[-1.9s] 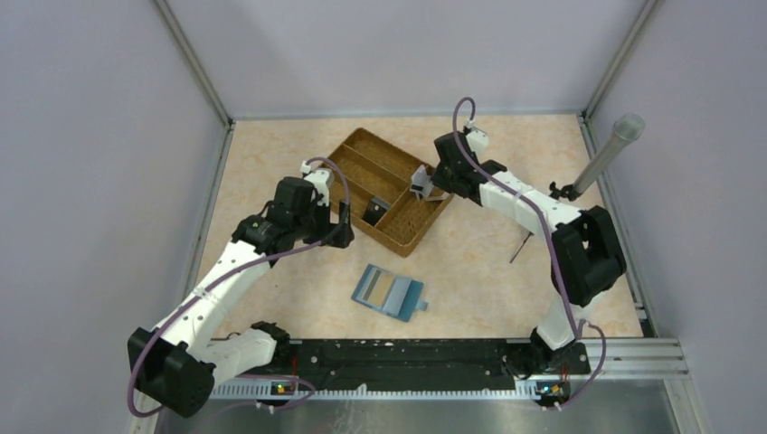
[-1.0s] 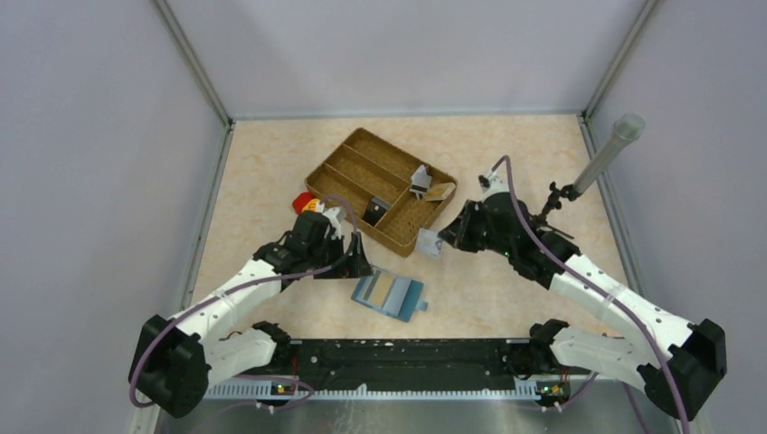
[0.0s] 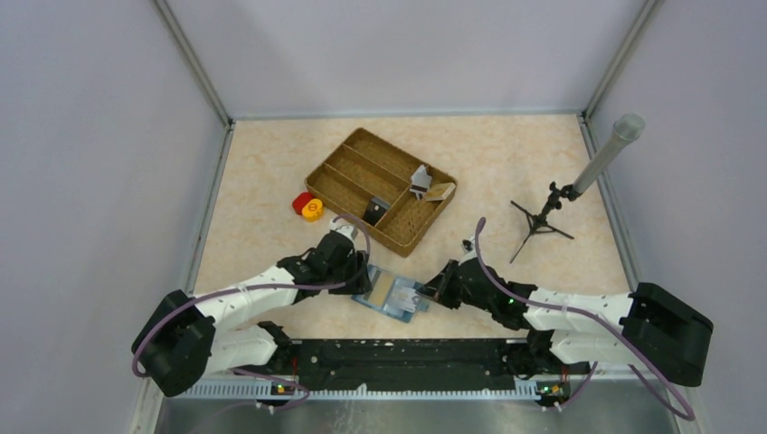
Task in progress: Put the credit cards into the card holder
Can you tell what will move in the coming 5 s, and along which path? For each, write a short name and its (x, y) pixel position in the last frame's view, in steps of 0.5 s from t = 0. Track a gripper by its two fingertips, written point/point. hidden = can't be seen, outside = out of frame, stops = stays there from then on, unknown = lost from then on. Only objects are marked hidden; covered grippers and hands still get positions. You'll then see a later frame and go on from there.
robot's left gripper: (354, 287)/(371, 287) (356, 286)/(371, 286) (357, 286)/(371, 286) (358, 287)/(370, 287) (362, 291)/(373, 290) (366, 299)/(377, 298) stops
robot's right gripper: (417, 290)/(417, 290) (417, 283)/(417, 283) (418, 283)/(418, 283) (422, 286)/(422, 286) (424, 295)/(424, 295) (423, 292)/(423, 292) (430, 293)/(430, 293) stops

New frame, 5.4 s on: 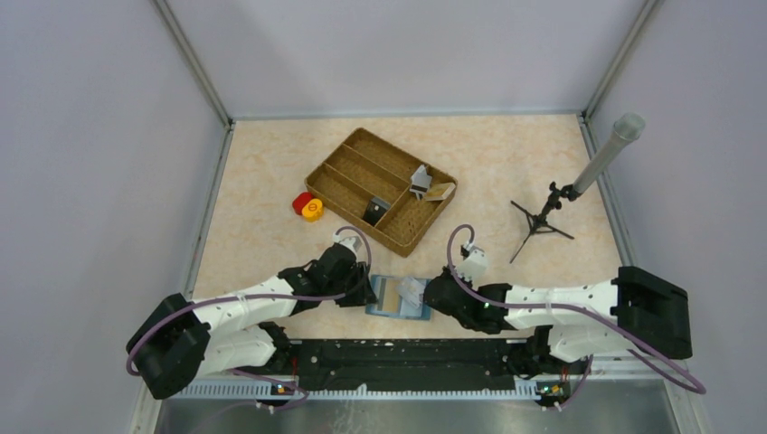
robot's right gripper: (428, 288)/(428, 288) (422, 293)/(422, 293) (415, 295)/(431, 298) (409, 281)/(422, 278) (407, 292)/(419, 287) (405, 308)/(415, 303) (404, 306)/(415, 305) (407, 304)/(414, 305) (413, 305)/(414, 305) (420, 304)/(420, 304) (420, 298)/(420, 298)

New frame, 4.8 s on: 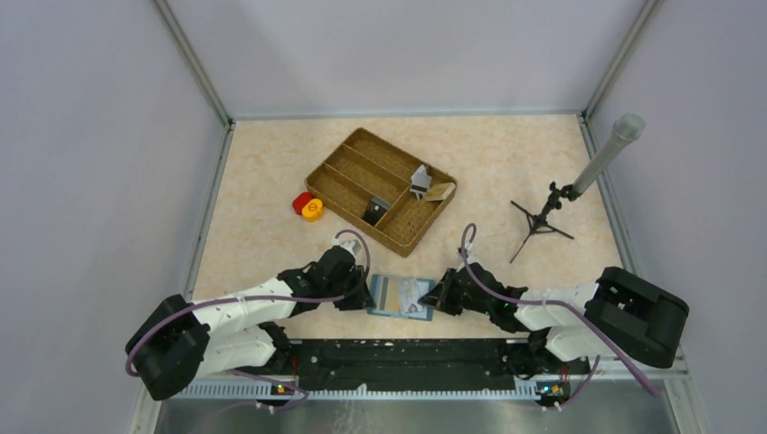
silver credit card: (411, 299) (410, 295) (399, 291) (396, 290) (395, 291) (393, 291) stops
robot's left gripper: (368, 305)/(374, 305) (371, 306)/(376, 306) (371, 307)/(376, 306) (363, 304)/(374, 302) (365, 296)/(379, 292) (370, 295)/(382, 291) (370, 295)/(381, 291) (355, 289)/(381, 282) (322, 230)/(354, 229) (313, 231)/(346, 232) (313, 231)/(346, 233)
robot's right gripper: (420, 300)/(420, 300) (418, 296)/(418, 296) (409, 295)/(409, 295) (410, 289)/(417, 290) (406, 282)/(417, 282) (398, 286)/(405, 285) (387, 287)/(394, 286) (393, 264)/(413, 260) (406, 187)/(433, 186) (404, 186)/(423, 184) (410, 187)/(425, 186)

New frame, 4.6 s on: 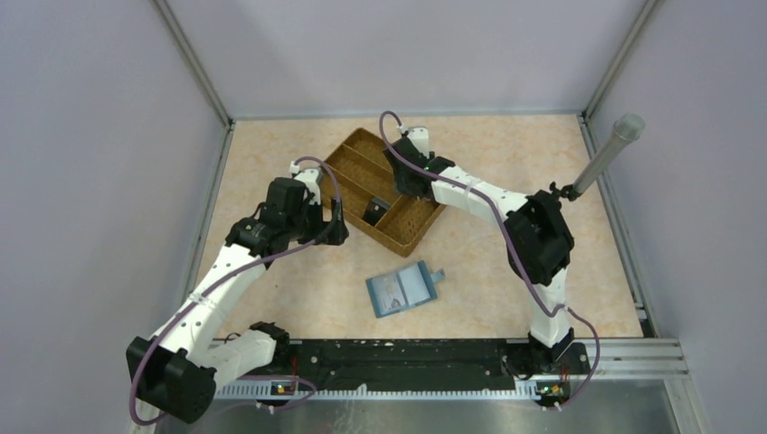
robot's right gripper: (405, 186)/(423, 184) (411, 187)/(426, 186) (416, 186)/(422, 186) (425, 188)/(430, 188) (429, 188)/(437, 188) (419, 176)/(437, 179) (415, 172)/(434, 176) (415, 170)/(427, 173) (416, 164)/(423, 166) (418, 165)/(424, 166) (417, 164)/(431, 168)

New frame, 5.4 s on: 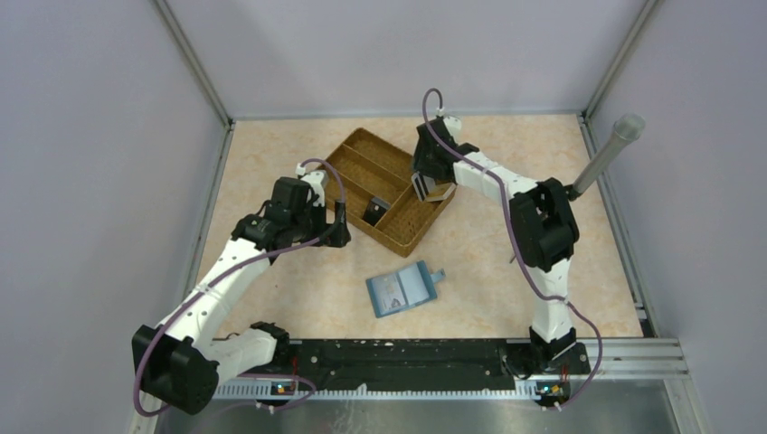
silver credit card: (428, 183) (427, 184) (426, 185) (427, 183) (428, 182) (429, 182) (429, 183) hidden (416, 219) (410, 265) (408, 284)
robot's left gripper: (316, 235)/(348, 237) (316, 235)/(348, 237) (316, 235)/(348, 237) (316, 235)/(348, 237) (317, 235)/(349, 237) (318, 235)/(350, 238) (318, 236)/(350, 239) (318, 236)/(350, 239) (339, 233)/(368, 241) (385, 262)/(399, 276) (404, 286)/(406, 291)
robot's right gripper: (416, 168)/(432, 172) (415, 171)/(427, 174) (417, 169)/(425, 172) (419, 164)/(422, 165) (421, 164)/(429, 167) (426, 166)/(431, 168) (434, 176)/(438, 177) (441, 181)/(441, 181) (439, 169)/(439, 169) (412, 269)/(412, 269) (410, 284)/(410, 284)

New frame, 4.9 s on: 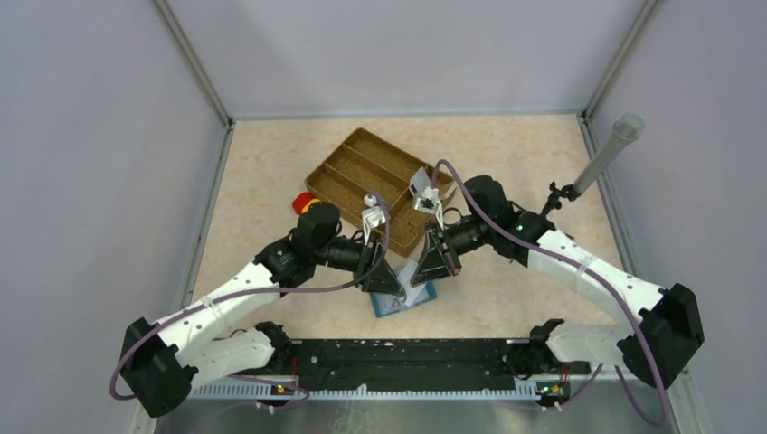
silver credit card: (409, 283) (407, 292) (399, 285) (396, 287) (395, 290) (395, 294) (396, 294) (398, 291) stops
robot's right gripper: (410, 282)/(410, 282) (406, 287)/(410, 277) (421, 281)/(432, 278) (418, 281)/(425, 280) (426, 287)/(426, 287) stops

